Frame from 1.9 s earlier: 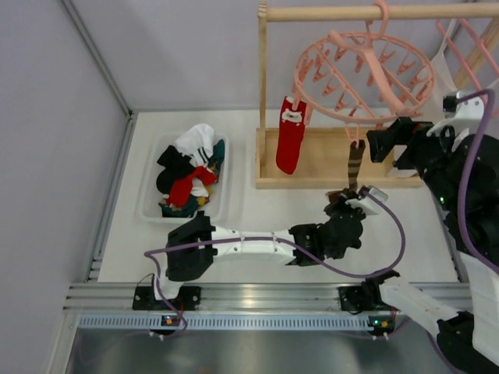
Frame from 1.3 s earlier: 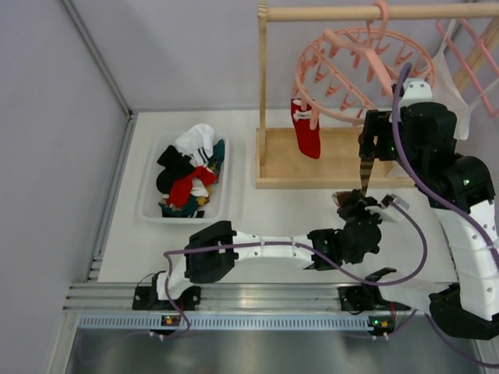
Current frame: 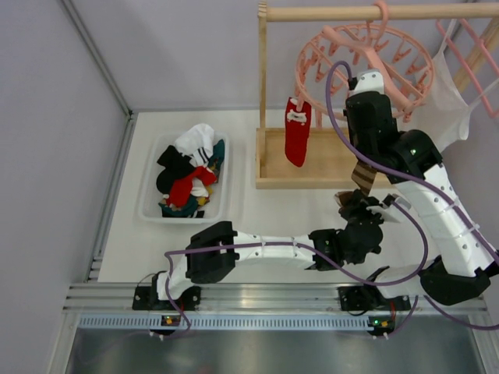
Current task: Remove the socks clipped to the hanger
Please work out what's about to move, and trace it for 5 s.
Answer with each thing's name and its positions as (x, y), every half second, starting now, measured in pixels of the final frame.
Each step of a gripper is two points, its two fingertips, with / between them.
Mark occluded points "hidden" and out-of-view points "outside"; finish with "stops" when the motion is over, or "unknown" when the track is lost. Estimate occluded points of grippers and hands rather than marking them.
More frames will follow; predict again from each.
brown striped sock: (361, 178) (316, 176) (265, 173) (213, 169) (200, 180) (189, 189) stops
red Santa sock: (297, 131) (298, 129) (298, 128) (298, 126) (298, 125) (297, 121) (292, 120) (296, 116) (293, 114) (292, 116) (291, 118)
robot's left gripper: (358, 191)/(358, 191) (315, 199)/(315, 199) (253, 165)/(253, 165) (194, 157)/(194, 157) (175, 164)/(177, 164) (166, 175)/(194, 165) (230, 163)/(254, 166) (278, 154)/(303, 165) (281, 146)/(305, 155) (281, 131)/(301, 137) (289, 134)/(289, 134)
robot's right gripper: (363, 128)/(368, 127) (352, 133)/(367, 130) (348, 144)/(382, 139) (357, 154)/(396, 152) (356, 154)/(394, 153) (354, 154)/(392, 153) (350, 164)/(387, 160) (350, 180)/(384, 171) (346, 189)/(377, 177) (337, 196)/(365, 180) (333, 196)/(359, 178)

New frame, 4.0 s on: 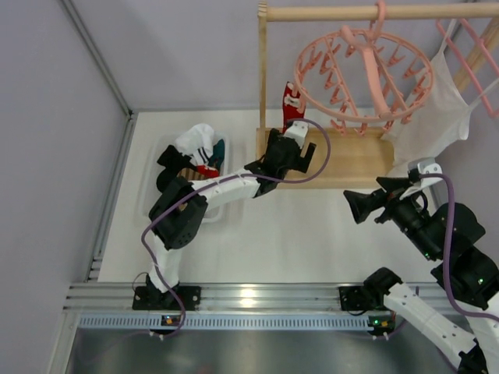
red Santa sock: (293, 114) (292, 116) (291, 118) (296, 126) (323, 152) (346, 168) (367, 176) (370, 175) (372, 175) (374, 173) (377, 173)
pink round clip hanger: (364, 76) (366, 77) (367, 78) (366, 78) (366, 78) (369, 78) (375, 77) (371, 78) stops
robot's left gripper: (281, 146)/(305, 155) (281, 131)/(301, 137) (289, 134)/(289, 134) (298, 154)/(298, 154) (322, 181)/(322, 181) (350, 195)/(350, 195) (371, 198)/(371, 198) (378, 194)/(378, 194) (380, 195)/(380, 195) (380, 199)/(380, 199) (381, 200)/(381, 200)
robot's right gripper: (346, 189)/(377, 177) (337, 196)/(365, 180) (333, 196)/(359, 178) (353, 191)/(382, 176) (396, 175)/(434, 166) (353, 147)/(387, 139) (346, 140)/(382, 133) (346, 138)/(376, 129) (340, 133)/(363, 126) (348, 130)/(369, 125) (355, 128)/(374, 124)

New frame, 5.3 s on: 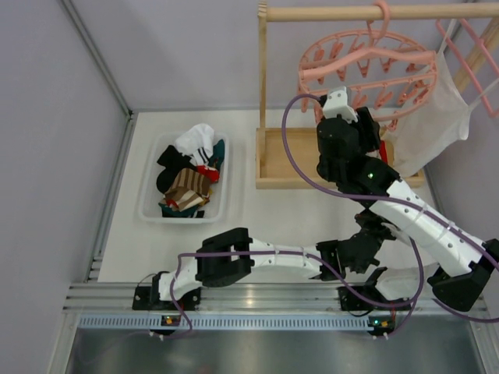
red Santa sock: (378, 174) (379, 175) (378, 175) (378, 175) (373, 179) (344, 203) (304, 211) hidden (203, 174) (201, 181) (199, 183)
robot's left gripper: (382, 199)/(382, 199) (381, 199)/(381, 199) (381, 198)/(381, 198) (380, 199)/(380, 199) (380, 199)/(380, 199) (372, 203)/(372, 203) (320, 204)/(320, 204) (265, 188)/(265, 188) (209, 164)/(209, 164) (191, 162)/(207, 158) (175, 162)/(204, 154)
robot's right gripper: (358, 127)/(378, 123) (360, 127)/(382, 124) (362, 127)/(383, 125) (360, 128)/(380, 126) (365, 127)/(377, 126) (362, 126)/(373, 125) (341, 132)/(373, 128) (334, 148)/(372, 138) (335, 176)/(369, 166) (333, 180)/(367, 170) (335, 185)/(369, 182)

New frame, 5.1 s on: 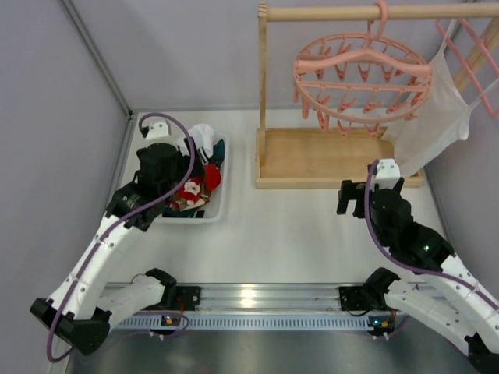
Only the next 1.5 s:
robot's left gripper: (169, 165)/(199, 158) (146, 182)/(179, 180) (143, 194)/(175, 191) (143, 198)/(175, 196)
robot's right gripper: (340, 191)/(374, 189) (356, 196)/(390, 196) (359, 198)/(394, 197) (359, 195)/(395, 194)

